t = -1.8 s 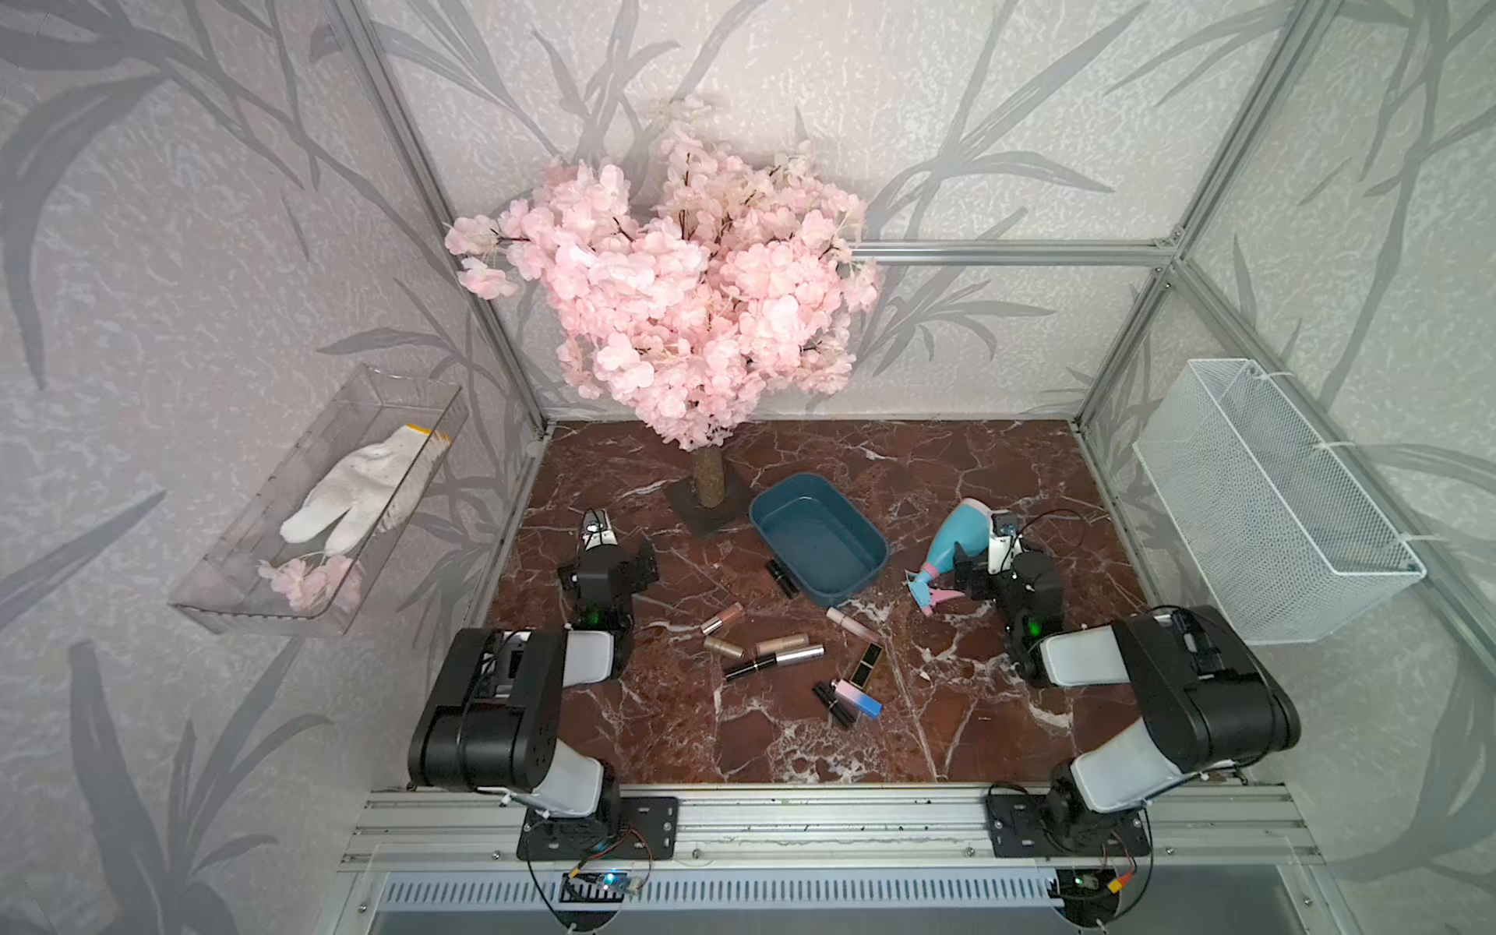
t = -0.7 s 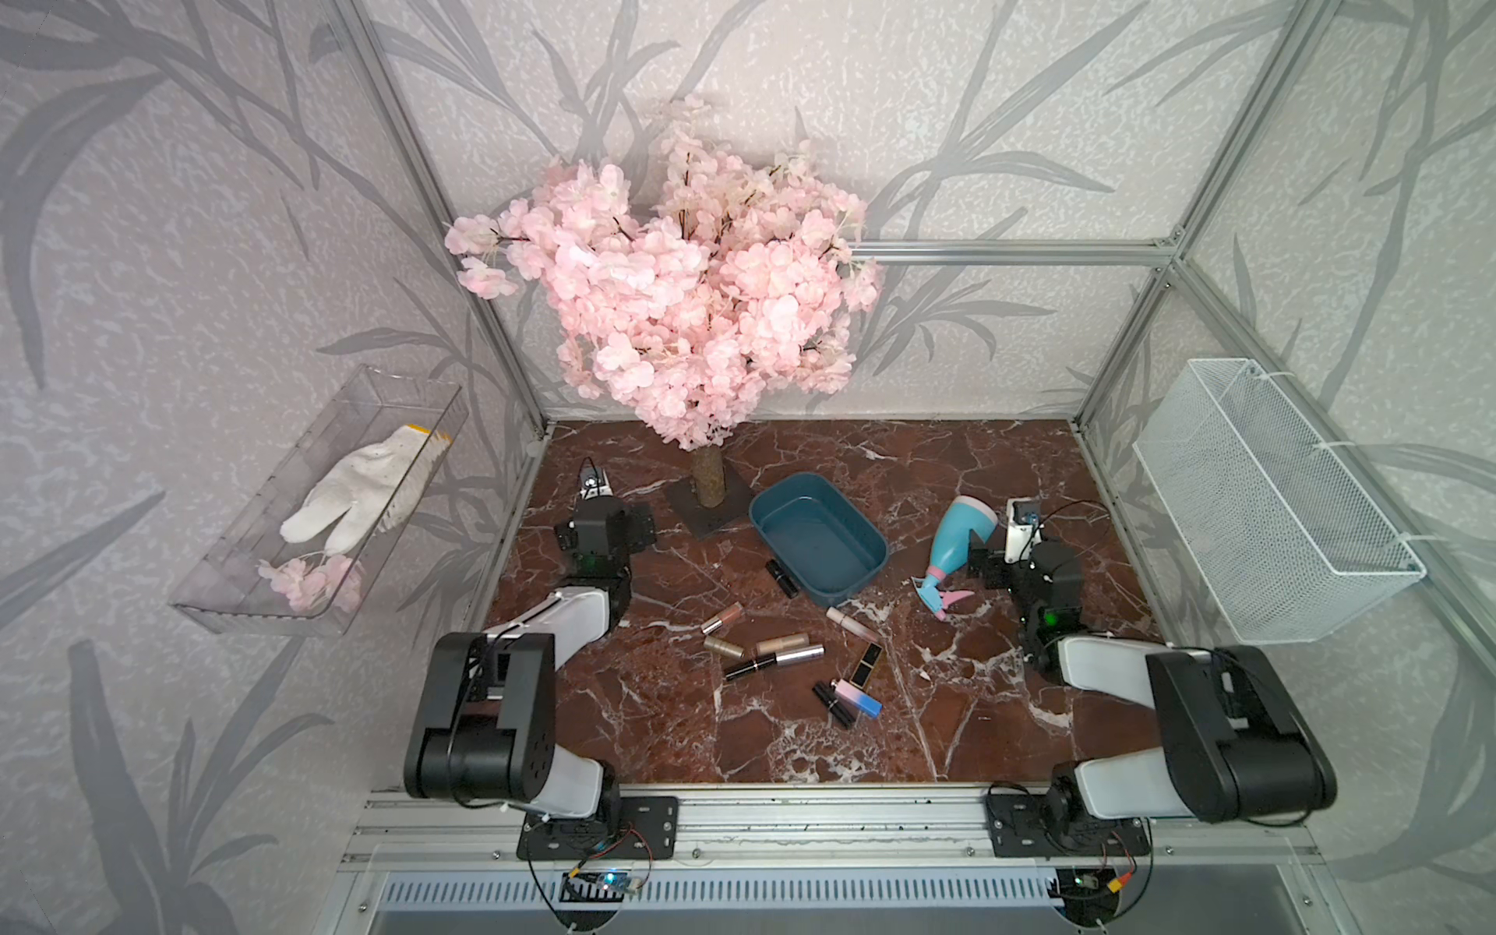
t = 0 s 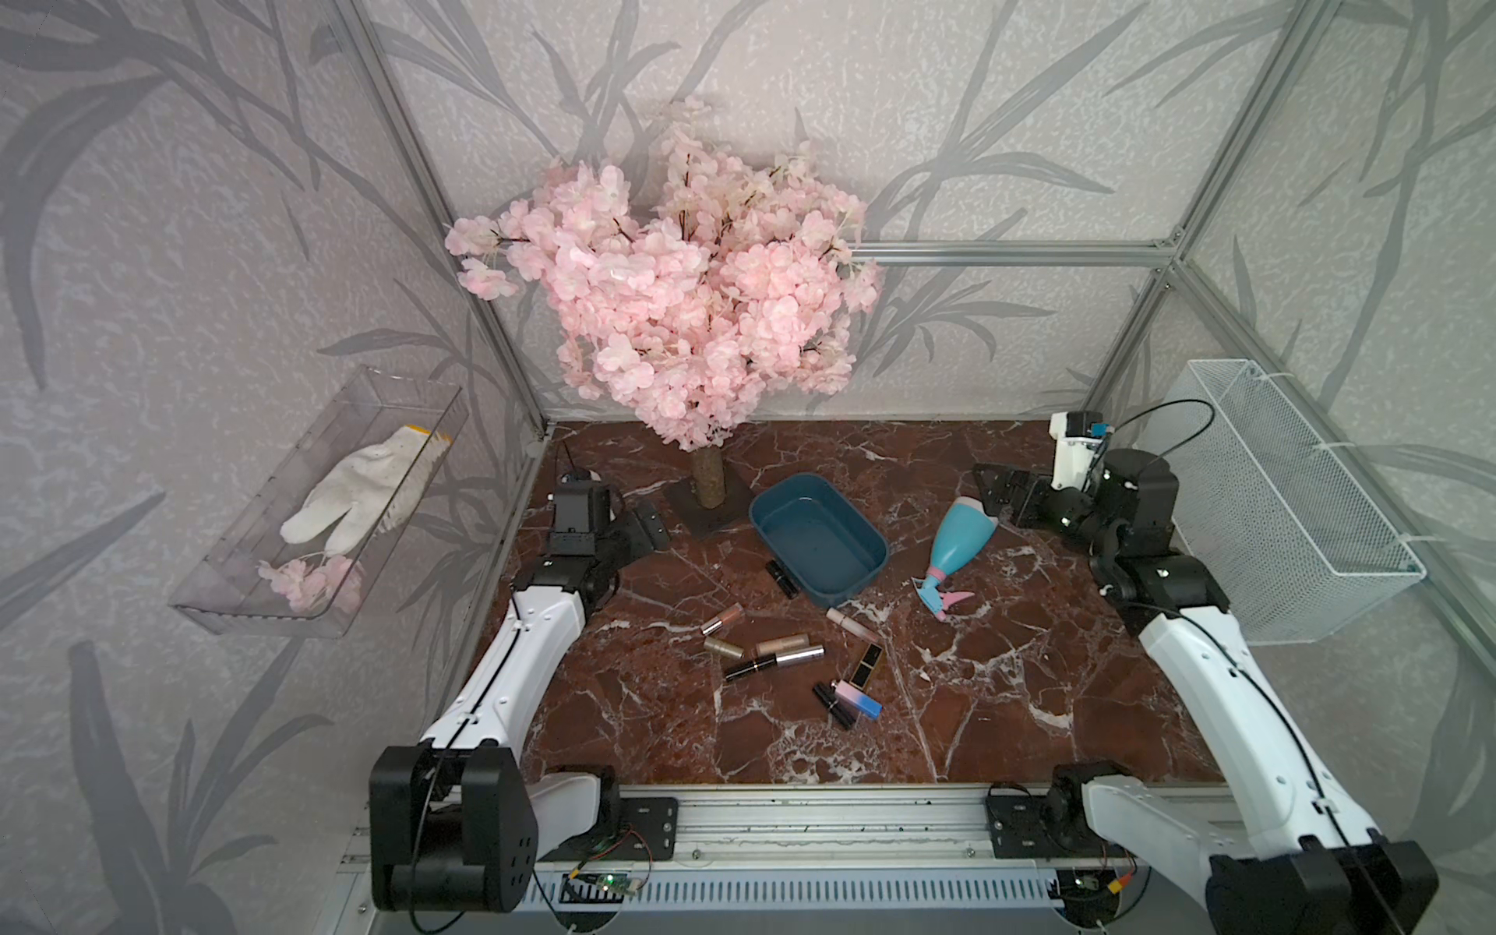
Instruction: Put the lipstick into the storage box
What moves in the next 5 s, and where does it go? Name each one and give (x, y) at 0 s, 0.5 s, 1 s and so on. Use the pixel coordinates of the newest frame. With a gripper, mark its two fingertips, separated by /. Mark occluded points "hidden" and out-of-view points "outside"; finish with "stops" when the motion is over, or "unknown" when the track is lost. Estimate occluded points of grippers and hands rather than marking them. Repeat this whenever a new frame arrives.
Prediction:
robot's left gripper: (607, 543)/(660, 515) (660, 602)/(709, 575) (684, 617)/(733, 595) (721, 635)/(775, 629) (711, 616)/(766, 613) (696, 611)/(753, 613) stops
robot's right gripper: (975, 467)/(1027, 473) (890, 555)/(938, 546) (865, 635)/(912, 608) (863, 663)/(904, 631) (852, 681)/(883, 646) (839, 662)/(864, 630) (843, 646)/(862, 624) (852, 644)/(865, 628) (854, 639)/(862, 628) (864, 639)/(871, 629) (899, 617)/(908, 607)

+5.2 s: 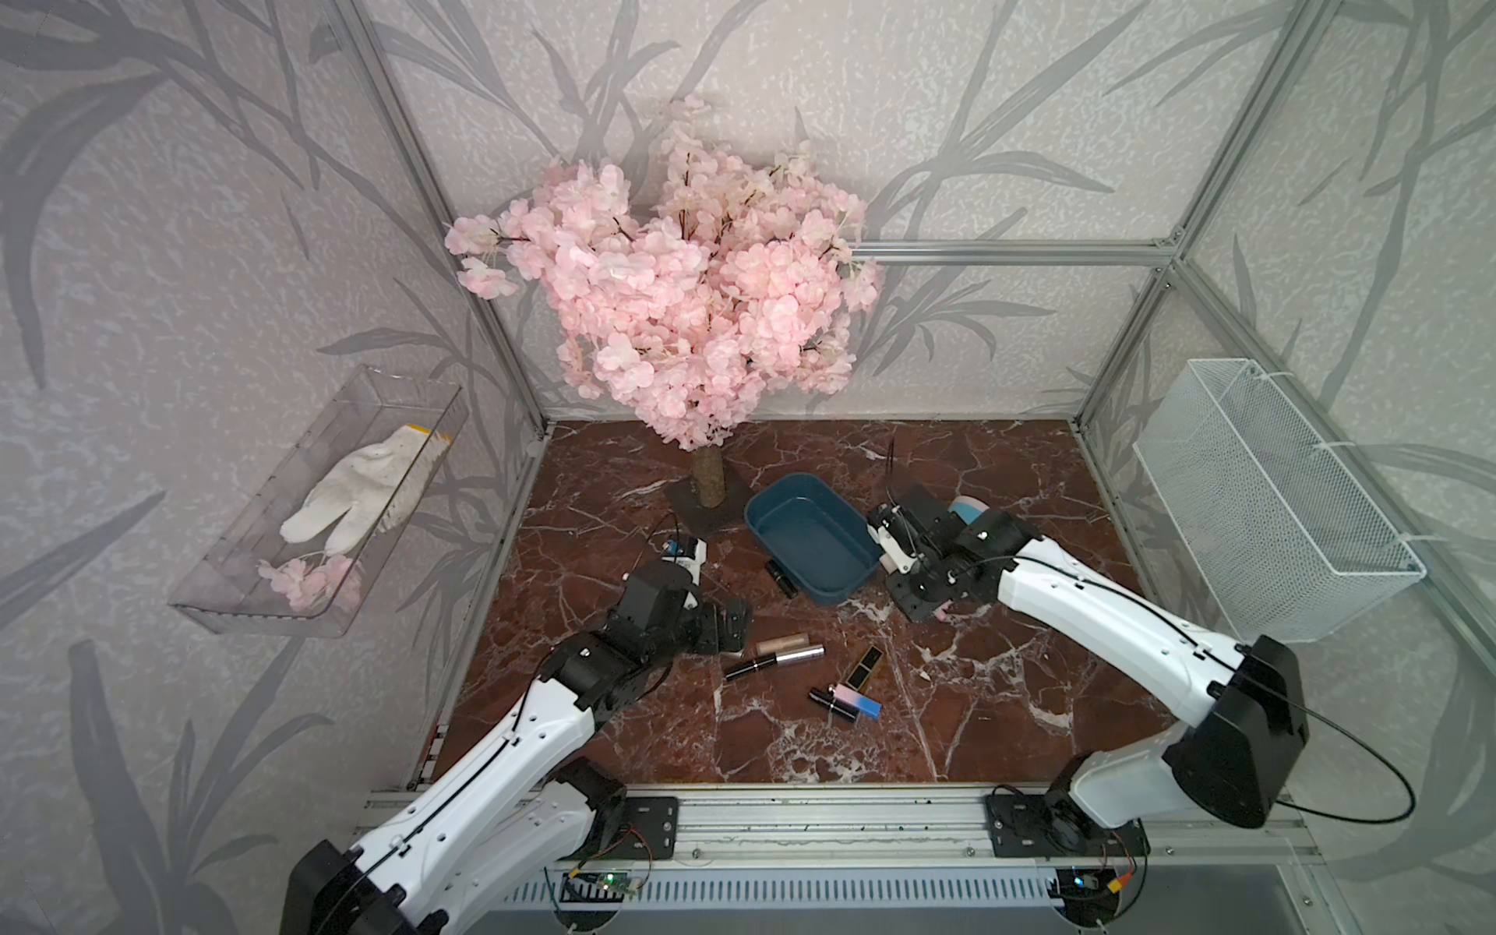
teal storage box: (813, 538) (813, 538) (813, 542) (830, 547) (844, 541) (855, 538) stops
pink and silver lipstick: hidden (827, 570) (853, 568) (890, 564) (900, 561) stops
robot's left gripper: (692, 605)/(750, 608) (688, 602)/(747, 604) (686, 595)/(746, 598) (691, 592)/(750, 595) (692, 590)/(751, 592) (692, 590)/(751, 592) (690, 589)/(749, 591) (689, 589)/(748, 590) (724, 596)/(779, 605) (782, 604)/(833, 629) (757, 605)/(811, 631)
robot's right gripper: (904, 594)/(914, 587) (820, 570)/(830, 572) (841, 568)/(852, 572) (894, 561)/(904, 565) (891, 536)/(902, 538) (900, 560)/(912, 561) (895, 558)/(918, 560) (875, 520)/(907, 521) (894, 587)/(940, 590) (929, 625)/(974, 644) (881, 669)/(925, 685)

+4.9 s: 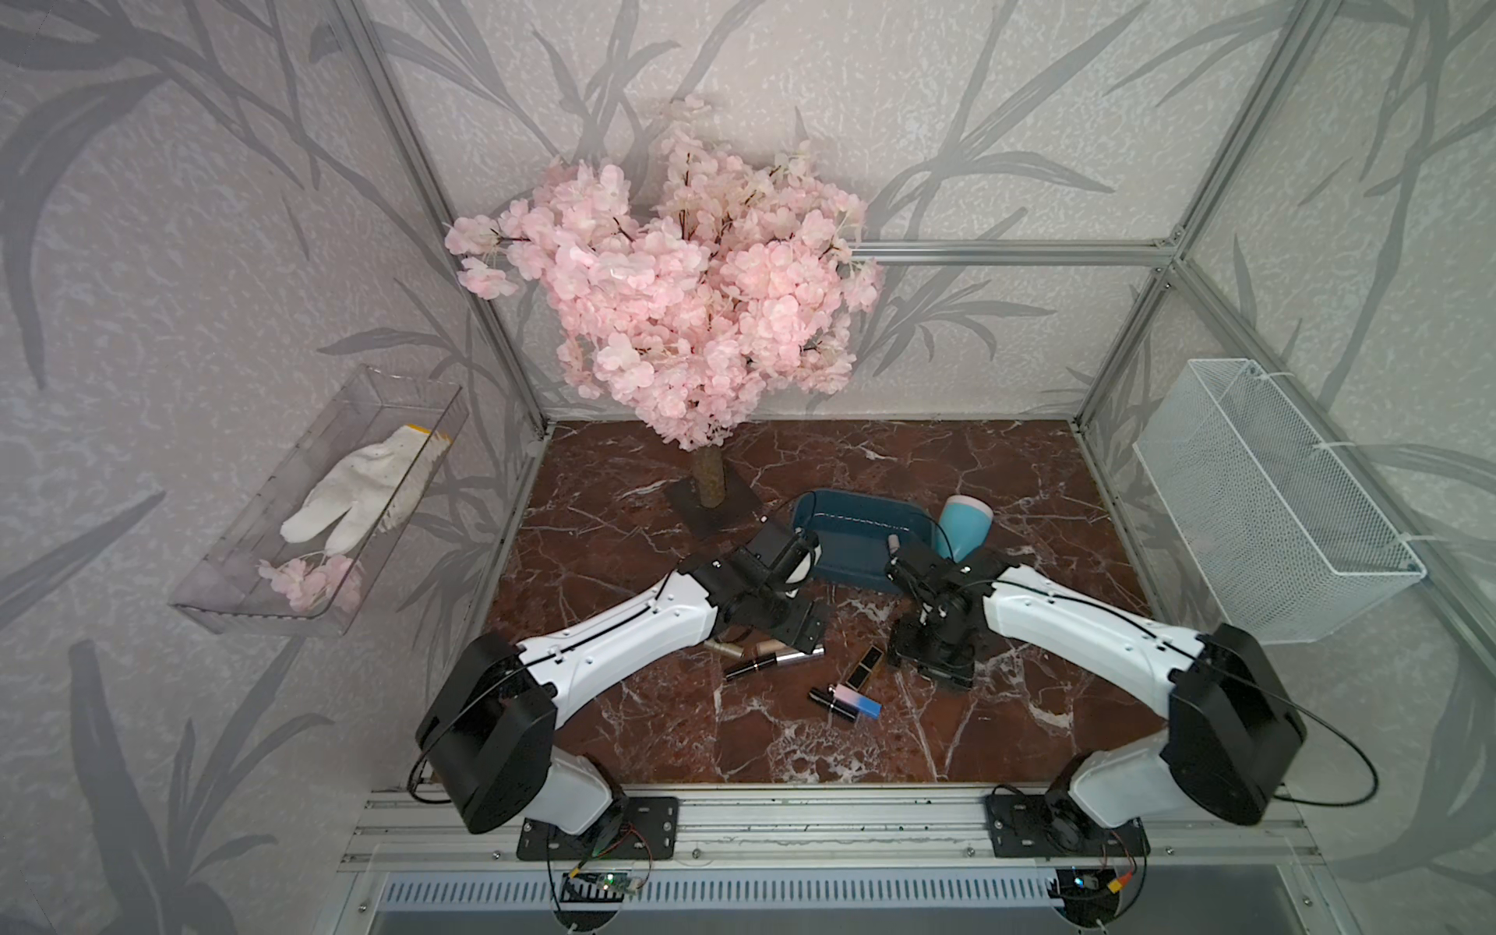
black lipstick with gold band: (865, 666) (865, 666) (865, 666) (872, 668) (874, 629) (881, 558) (865, 530) (871, 555) (892, 561) stops
robot's left gripper: (771, 604)/(822, 630) (721, 601)/(780, 625) (712, 606)/(771, 629) (710, 606)/(770, 627) (711, 605)/(771, 624) (717, 597)/(778, 616) (715, 596)/(775, 614) (710, 595)/(770, 613) (712, 595)/(771, 613) (710, 592)/(769, 606) (695, 607)/(753, 625)
robot's right gripper: (893, 670)/(938, 687) (848, 657)/(888, 674) (854, 663)/(883, 676) (867, 662)/(882, 666) (866, 621)/(882, 624) (886, 542)/(902, 545) (855, 519)/(868, 517) (861, 544)/(874, 541) (884, 560)/(900, 556) (881, 544)/(907, 538) (877, 513)/(910, 512)

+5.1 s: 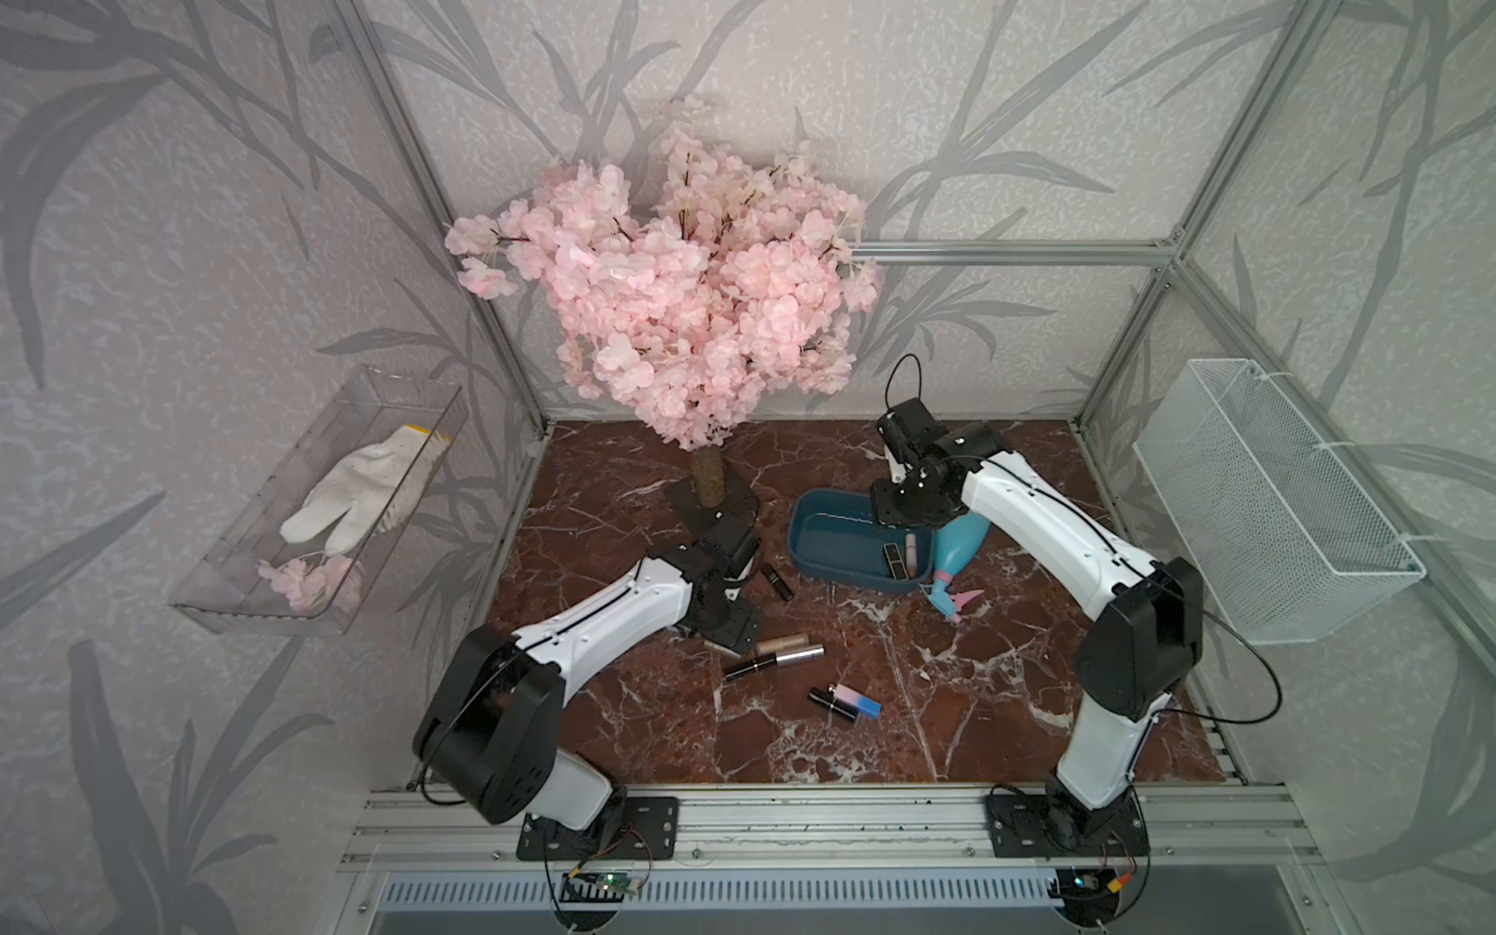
robot's left gripper: (693, 616)/(746, 639) (697, 602)/(738, 623) (700, 611)/(734, 630) (705, 622)/(726, 633) (710, 624)/(721, 629) (707, 620)/(718, 625) (733, 576)/(745, 578) (798, 529)/(810, 528) (847, 528)/(859, 527) (876, 548)/(887, 547) (874, 560)/(885, 559)
robot's right gripper: (875, 520)/(908, 519) (882, 526)/(916, 526) (883, 524)/(917, 524) (889, 515)/(923, 516) (890, 520)/(925, 520) (891, 525)/(925, 526) (896, 538)/(929, 542) (928, 538)/(961, 545) (938, 539)/(970, 548) stops

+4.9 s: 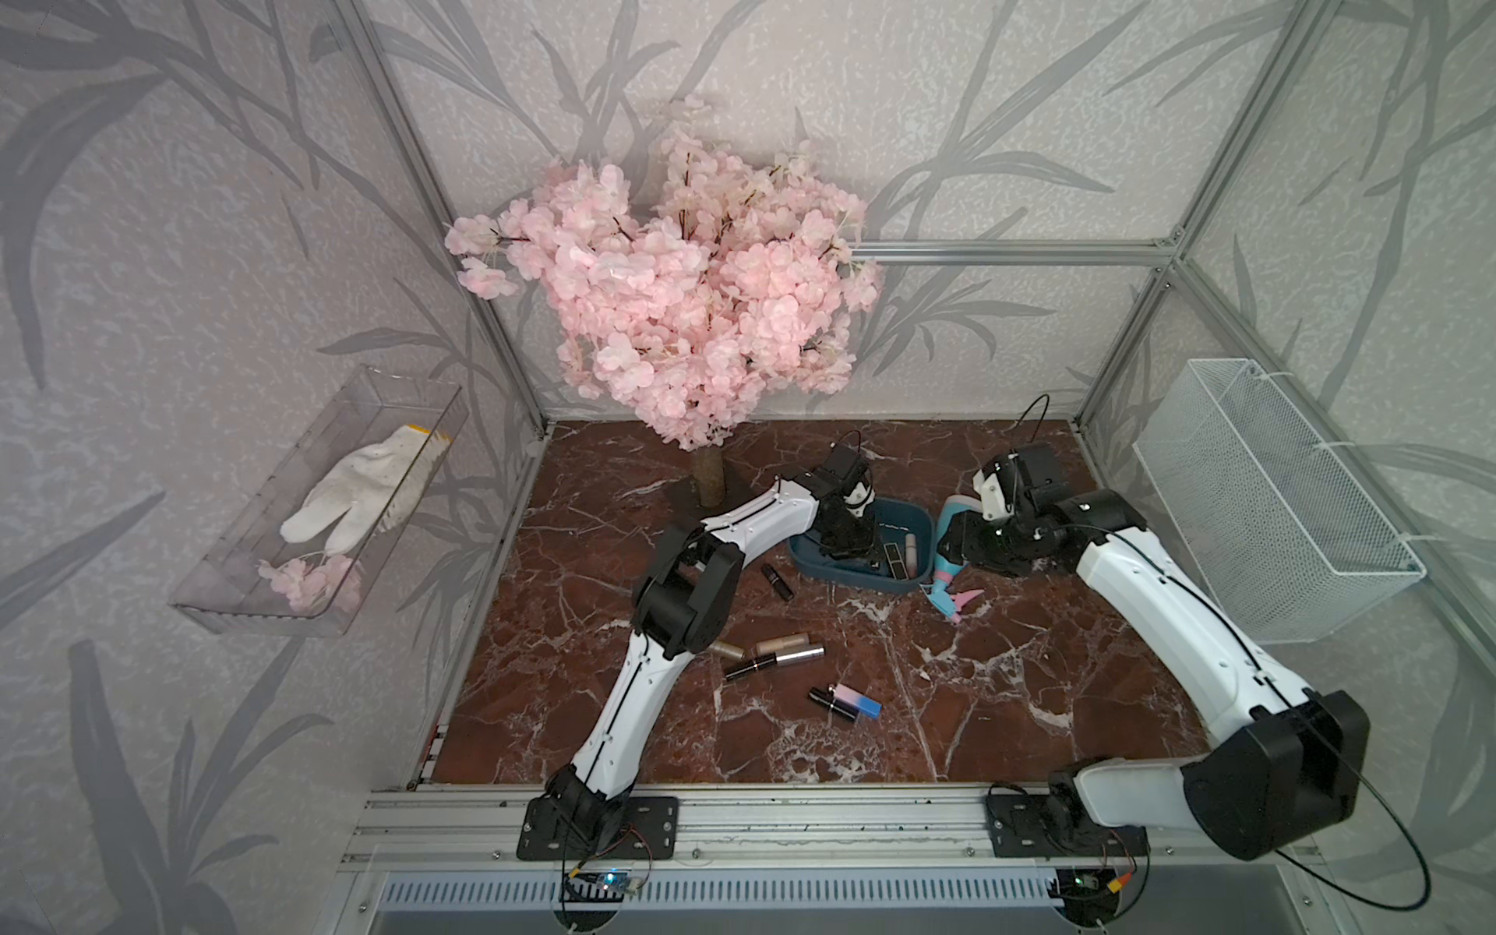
robot's left gripper: (875, 558)/(885, 557) (871, 562)/(887, 559) (869, 560)/(887, 557) (880, 512)/(899, 509) (801, 571)/(829, 575) (745, 641)/(778, 658) (747, 648)/(781, 673) (748, 646)/(783, 671) (753, 634)/(788, 659) (753, 630)/(789, 655) (758, 623)/(794, 647)
robot's right gripper: (940, 548)/(972, 557) (940, 549)/(972, 557) (938, 548)/(969, 557) (929, 544)/(959, 553) (870, 599)/(899, 592) (861, 700)/(885, 679) (858, 726)/(874, 694) (879, 737)/(884, 700) (865, 733)/(869, 697) (864, 717)/(868, 692) (865, 705)/(868, 692)

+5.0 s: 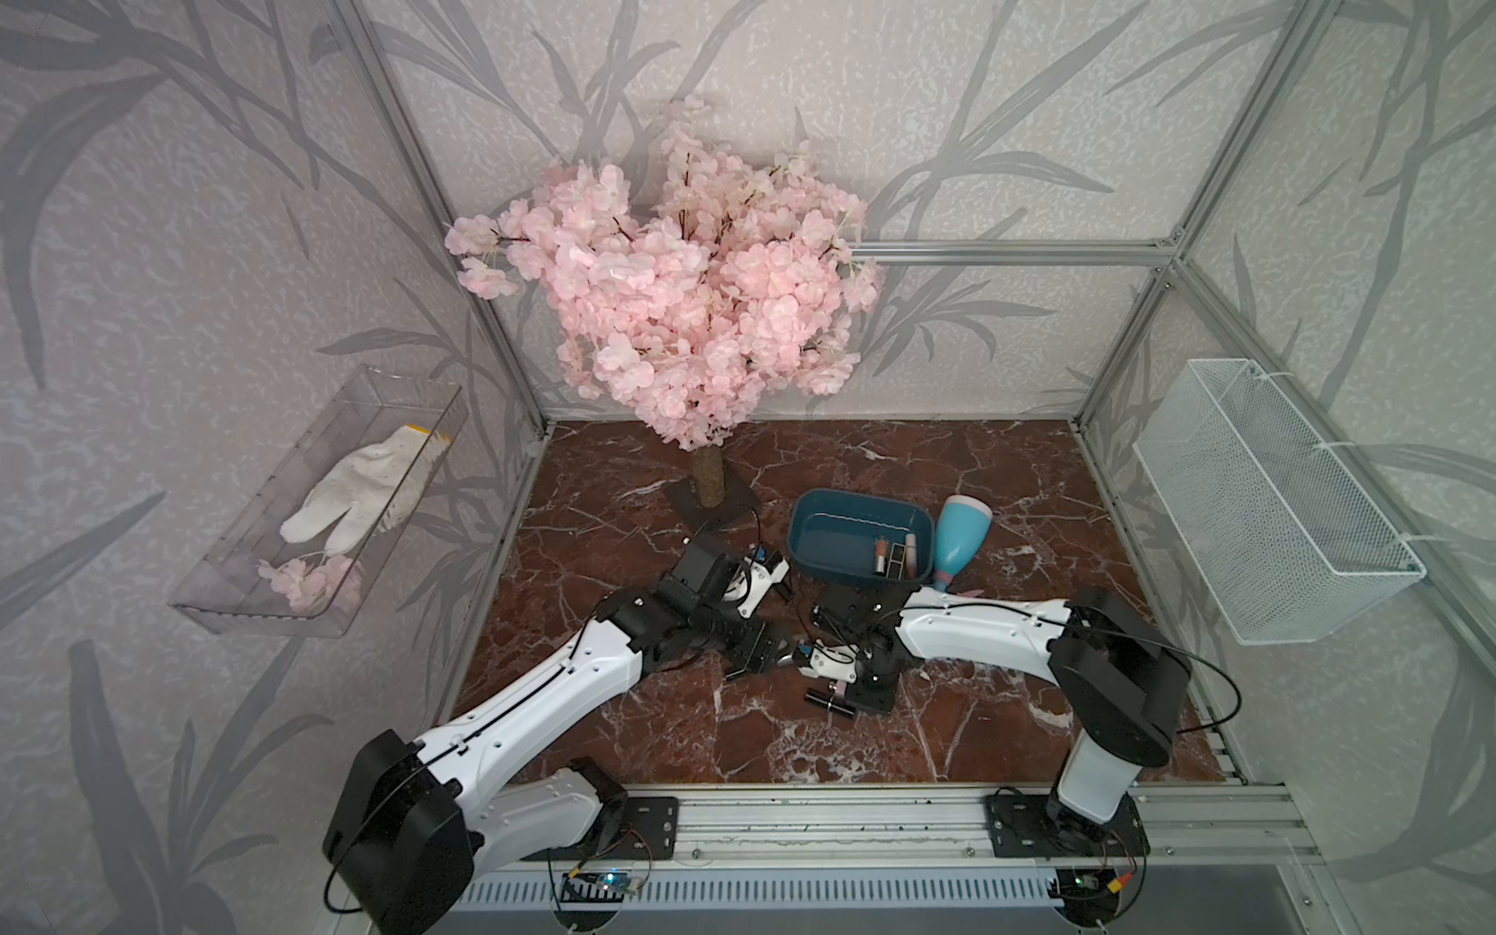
pink and blue lipstick: (853, 694) hidden hidden (884, 494) (875, 540) stops
robot's left gripper: (758, 623)/(794, 647) (756, 614)/(793, 638) (744, 578)/(788, 602) (761, 562)/(804, 585) (770, 552)/(814, 575) (770, 553)/(815, 577) (770, 554)/(815, 578) (770, 554)/(815, 578) (767, 558)/(812, 582) (740, 588)/(787, 607) (720, 609)/(770, 623)
robot's right gripper: (865, 706)/(868, 692) (856, 682)/(860, 669) (869, 594)/(878, 584) (876, 507)/(888, 508) (868, 544)/(879, 548) (865, 544)/(877, 547) (861, 552)/(873, 554) (861, 556)/(879, 558) (861, 551)/(881, 553) (847, 541)/(867, 538) (820, 662)/(836, 645)

